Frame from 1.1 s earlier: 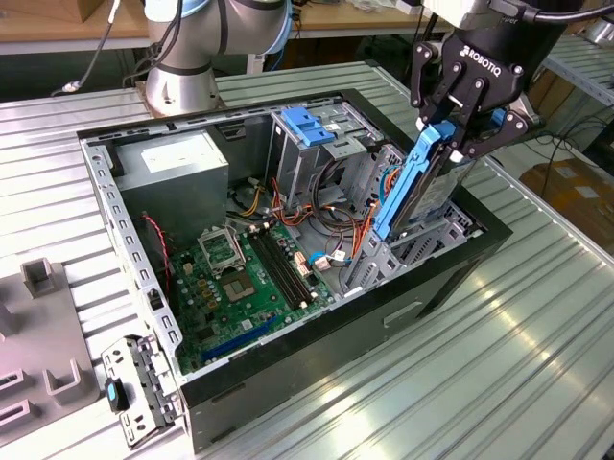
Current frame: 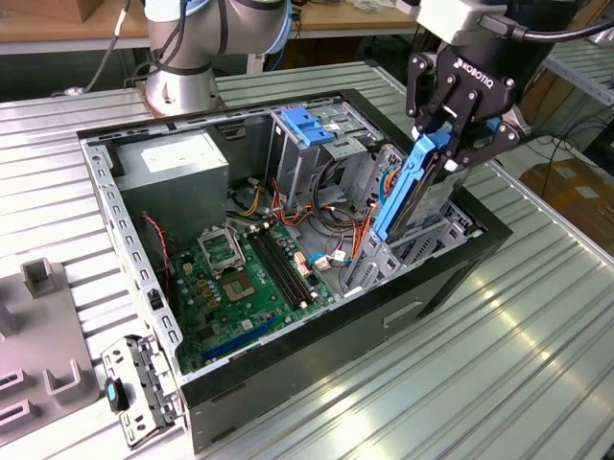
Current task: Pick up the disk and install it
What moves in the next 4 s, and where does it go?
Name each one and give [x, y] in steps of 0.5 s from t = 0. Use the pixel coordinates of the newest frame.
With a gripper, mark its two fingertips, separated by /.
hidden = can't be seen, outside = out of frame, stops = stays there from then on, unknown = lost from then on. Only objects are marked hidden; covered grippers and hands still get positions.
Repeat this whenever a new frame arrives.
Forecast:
hard disk in blue caddy: [429, 186] [428, 187] [427, 188] [426, 189] [397, 247] stops
gripper: [419, 162]/[436, 178] [418, 164]/[435, 181] [418, 165]/[435, 181] [417, 164]/[435, 182] [416, 162]/[437, 184] [420, 173]/[432, 185] [425, 185]/[426, 186] stops

